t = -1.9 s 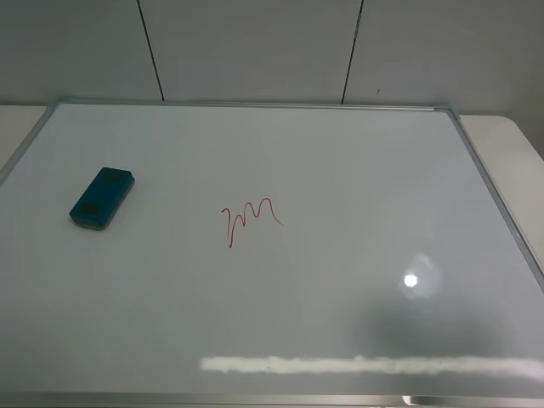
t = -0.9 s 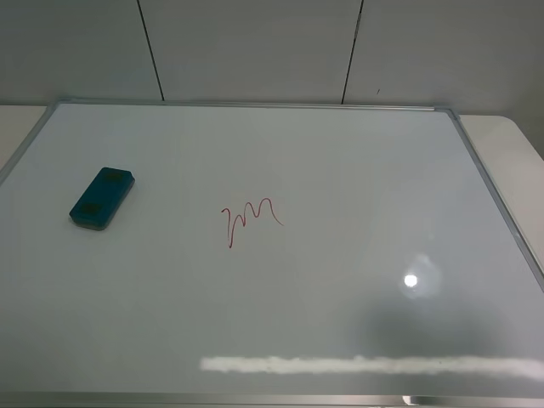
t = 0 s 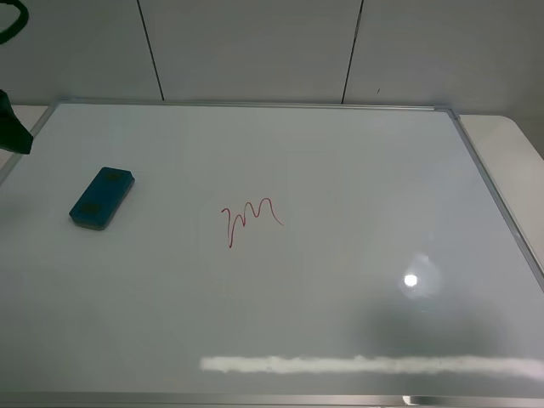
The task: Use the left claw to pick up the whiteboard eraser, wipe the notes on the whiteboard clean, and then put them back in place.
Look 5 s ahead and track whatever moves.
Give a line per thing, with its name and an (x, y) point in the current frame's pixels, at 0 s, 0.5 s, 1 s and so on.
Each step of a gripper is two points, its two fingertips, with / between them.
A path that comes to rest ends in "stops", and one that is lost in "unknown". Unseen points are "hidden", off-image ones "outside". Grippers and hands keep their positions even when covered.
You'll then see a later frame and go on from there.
blue whiteboard eraser: (102, 198) (102, 198) (102, 198) (102, 198) (102, 198) (102, 198) (99, 198) (98, 199) (110, 195) (147, 201) (187, 209)
black robot gripper: (0, 145)/(27, 153) (0, 159)/(64, 169) (16, 173)/(88, 184) (47, 178)/(110, 188) (64, 187)/(122, 198) (69, 194)/(125, 207) (80, 193)/(117, 200) (84, 194)/(116, 201) (94, 191)/(130, 199) (133, 196)/(167, 205) (173, 202)/(205, 212)

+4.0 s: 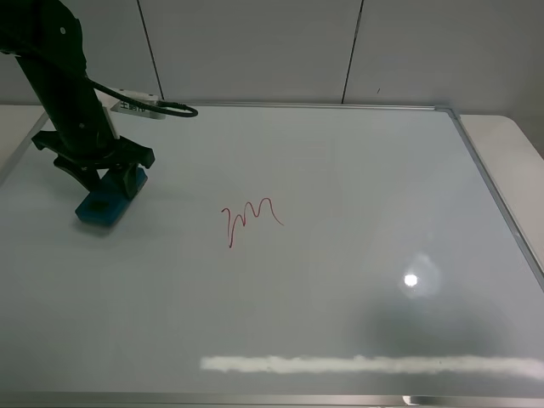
blue whiteboard eraser: (111, 195) (151, 202) (190, 209) (231, 218) (282, 237) (261, 217) (228, 197) (232, 210) (217, 250) (177, 254) (129, 232)
black robot gripper: (95, 190)/(131, 199) (136, 196)/(170, 206) (177, 203)/(209, 212) (219, 211)/(250, 222) (266, 228)/(298, 244) (246, 208)/(277, 222) (215, 190)/(244, 201) (218, 200)/(247, 215) (203, 239)/(235, 256) (161, 244)/(196, 259) (112, 227)/(148, 237)

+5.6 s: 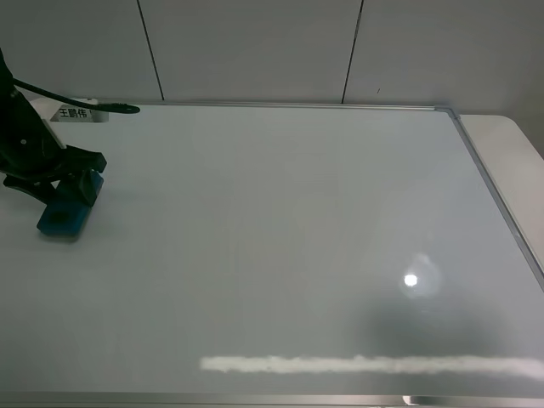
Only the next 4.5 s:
blue whiteboard eraser: (71, 202) (71, 208) (78, 214) (84, 218) stops
black robot gripper: (53, 203)/(90, 207) (52, 208)/(91, 211) (44, 194)/(100, 200) outside outside outside outside outside outside outside

